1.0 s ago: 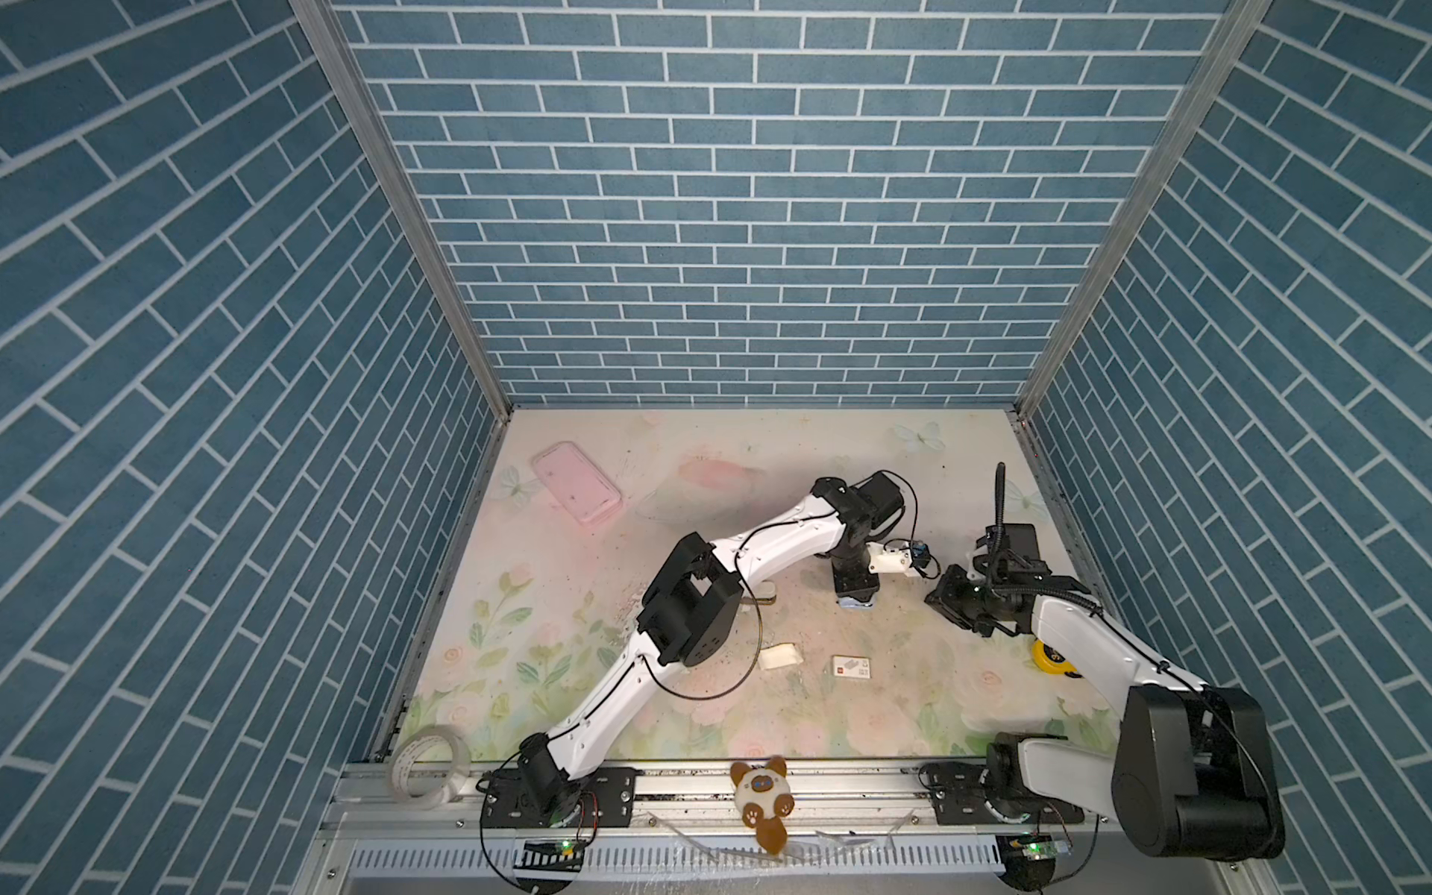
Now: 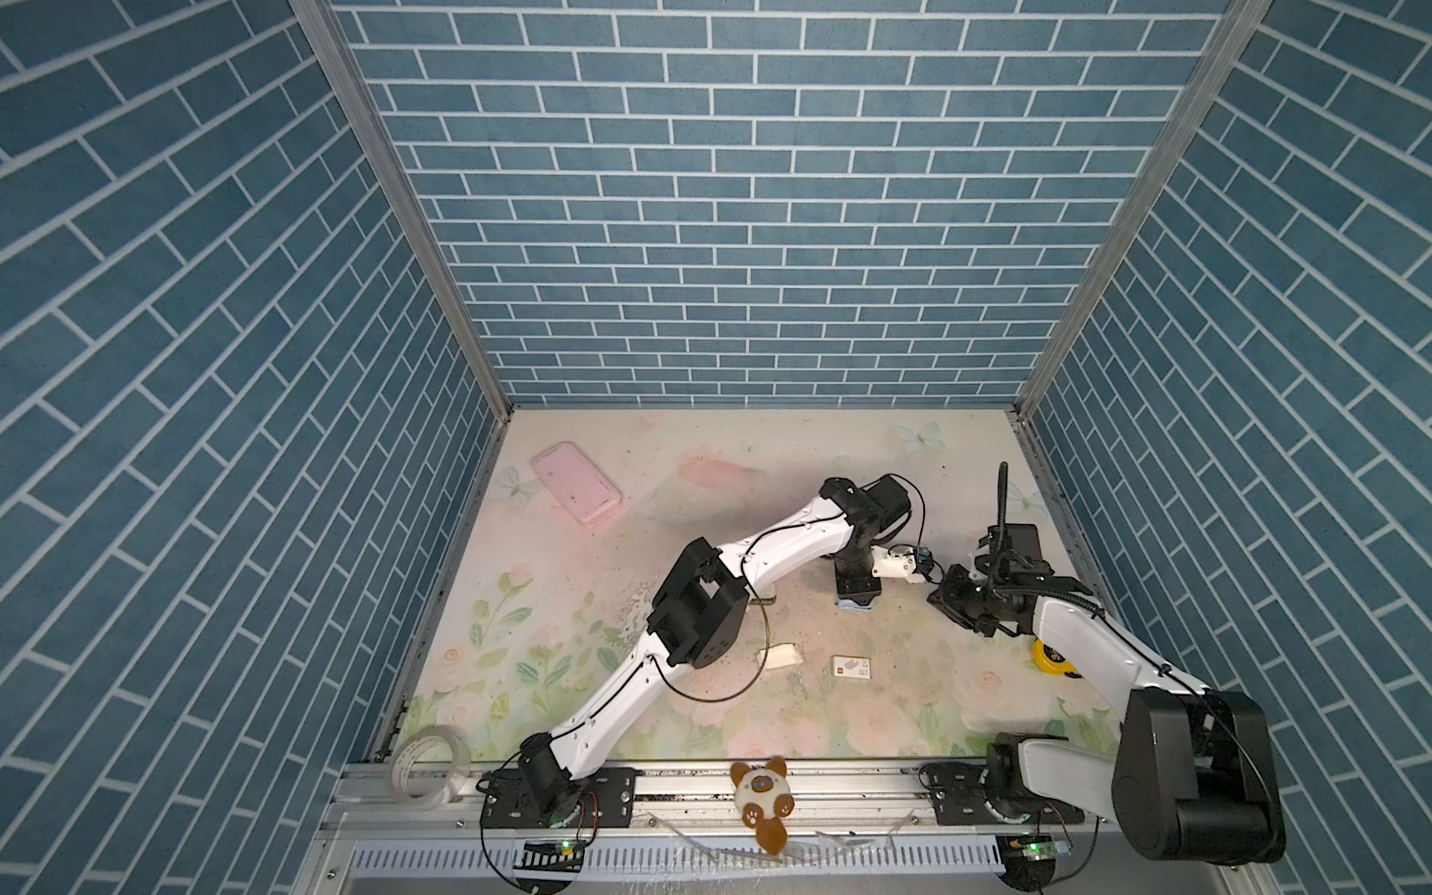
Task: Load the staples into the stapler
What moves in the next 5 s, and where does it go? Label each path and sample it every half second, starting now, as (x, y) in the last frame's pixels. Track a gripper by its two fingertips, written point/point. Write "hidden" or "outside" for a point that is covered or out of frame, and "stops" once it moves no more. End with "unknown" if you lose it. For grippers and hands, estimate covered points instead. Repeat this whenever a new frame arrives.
robot's left gripper: (861, 593)/(863, 604) (855, 597)/(856, 609) (850, 596)/(852, 613) (852, 585)/(855, 609) (795, 517)/(811, 552) (680, 511)/(719, 540) (620, 514)/(669, 531) (573, 511)/(626, 520) (577, 530)/(628, 538) (575, 518)/(627, 525) (575, 519)/(627, 526)
robot's right gripper: (930, 598)/(936, 603) (930, 598)/(936, 603) (930, 596)/(938, 602) (930, 587)/(942, 595) (939, 540)/(958, 547) (960, 519)/(986, 522) (968, 538)/(995, 542) (966, 536)/(994, 540) (956, 521)/(1004, 527) stops

